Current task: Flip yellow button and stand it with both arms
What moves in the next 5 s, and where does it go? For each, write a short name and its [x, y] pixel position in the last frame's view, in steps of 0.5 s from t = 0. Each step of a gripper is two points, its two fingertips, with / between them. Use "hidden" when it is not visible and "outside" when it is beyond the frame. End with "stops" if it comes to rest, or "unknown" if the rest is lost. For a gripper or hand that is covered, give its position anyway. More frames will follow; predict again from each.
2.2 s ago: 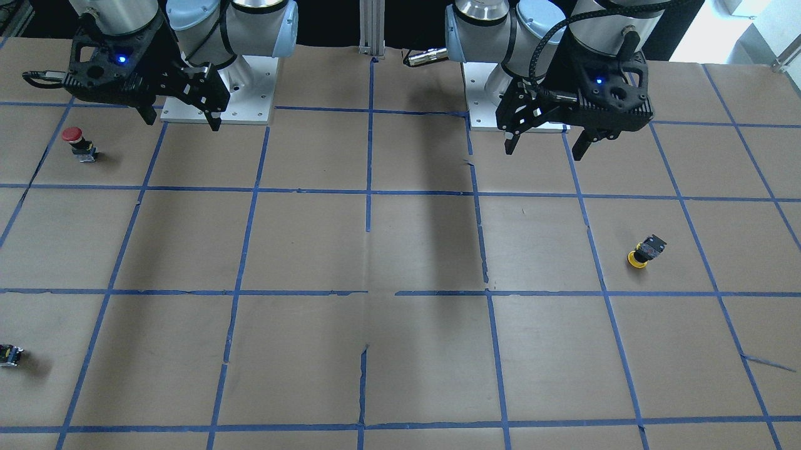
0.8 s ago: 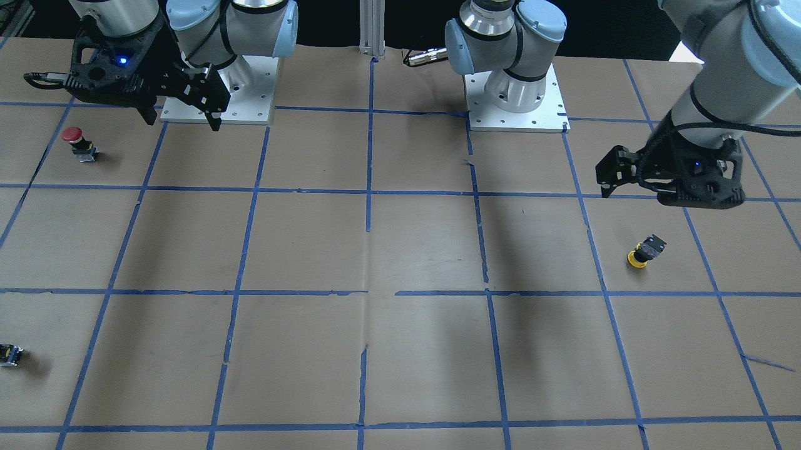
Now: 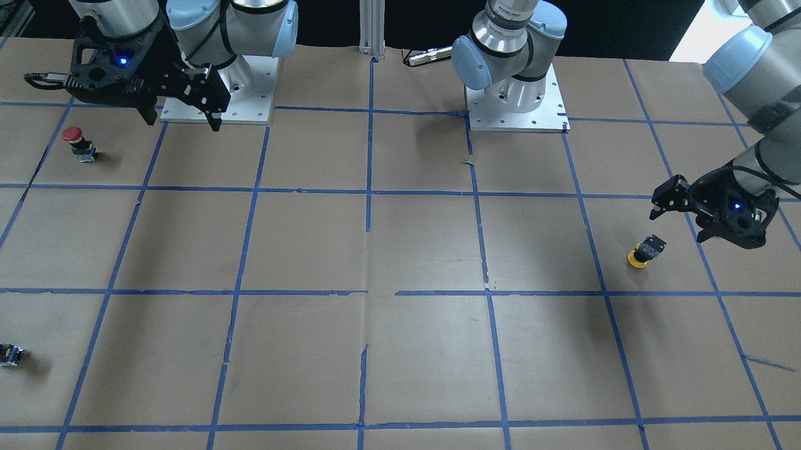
yellow push button: [646, 251] [646, 251] [646, 251] [646, 251] [646, 252] [647, 252] [593, 240] [516, 223] [441, 197] [371, 143] [319, 102]
robot's left gripper: [697, 237]/[653, 217] [684, 253]/[645, 229] [674, 258]/[638, 233] [670, 260]/[635, 235] [667, 260]/[636, 237] [660, 256]/[644, 244] [657, 251]/[640, 238] [581, 246]/[563, 231] [439, 196]/[423, 176] [365, 134]/[353, 107] [341, 115]/[331, 87]
robot's right gripper: [216, 129]/[157, 123] [216, 128]/[157, 122] [216, 128]/[157, 123] [216, 128]/[157, 123] [215, 129]/[157, 123] [216, 129]/[157, 123] [217, 132]/[159, 124] [210, 140]/[157, 129] [230, 151]/[194, 137] [230, 147]/[227, 129] [222, 128]/[240, 104]

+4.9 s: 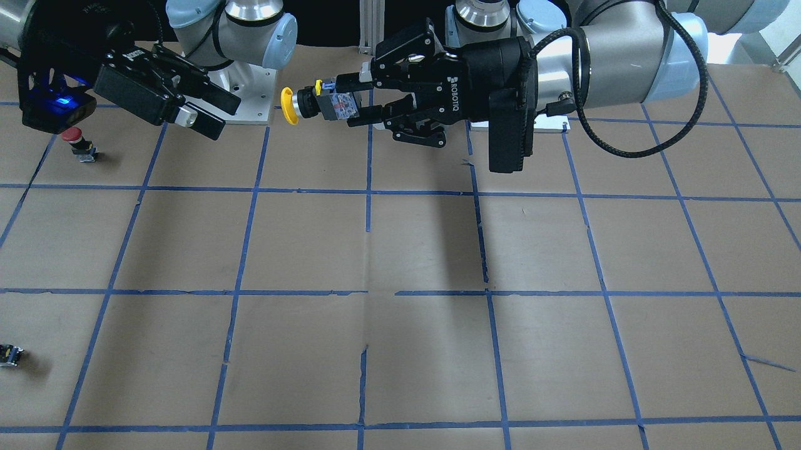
yellow push button: [319, 103] [318, 100] [316, 97] [316, 95] [316, 94] [296, 110] [260, 141] [223, 171] [177, 195] [121, 212] [66, 230]
robot's left gripper: [344, 118]/[333, 90] [338, 112]/[329, 83] [338, 110]/[328, 80] [338, 111]/[328, 82] [338, 111]/[329, 82] [338, 111]/[329, 82] [355, 125]/[334, 60] [386, 156]/[352, 103] [442, 196]/[393, 165] [499, 210]/[441, 193] [536, 209]/[475, 199]
robot's right gripper: [222, 135]/[238, 110] [242, 114]/[257, 93] [268, 107]/[278, 87] [282, 103]/[289, 84] [295, 103]/[299, 91] [298, 98]/[301, 89] [285, 105]/[290, 96] [206, 157]/[216, 148] [173, 202]/[167, 195] [116, 214]/[103, 202] [45, 237]/[33, 220]

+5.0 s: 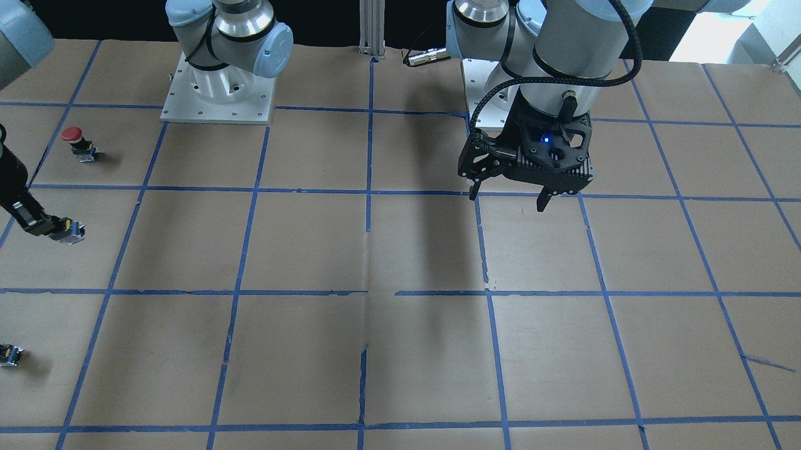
yellow push button: [65, 230] [37, 250] [39, 247] [44, 241] [49, 238] [53, 238] stops
robot's left gripper: [536, 209]/[475, 199] [552, 210]/[491, 202] [558, 207]/[497, 200] [564, 205]/[503, 199] [566, 203]/[505, 197] [566, 202]/[504, 197] [566, 202]/[505, 196] [567, 199]/[505, 194] stops
robot's right gripper: [44, 237]/[32, 221] [25, 255]/[14, 238] [40, 246]/[30, 229] [39, 241]/[29, 223] [43, 243]/[32, 225] [46, 245]/[33, 224] [48, 250]/[22, 211] [24, 238]/outside [52, 208]/[9, 175] [150, 182]/[96, 162] [232, 137]/[173, 127]

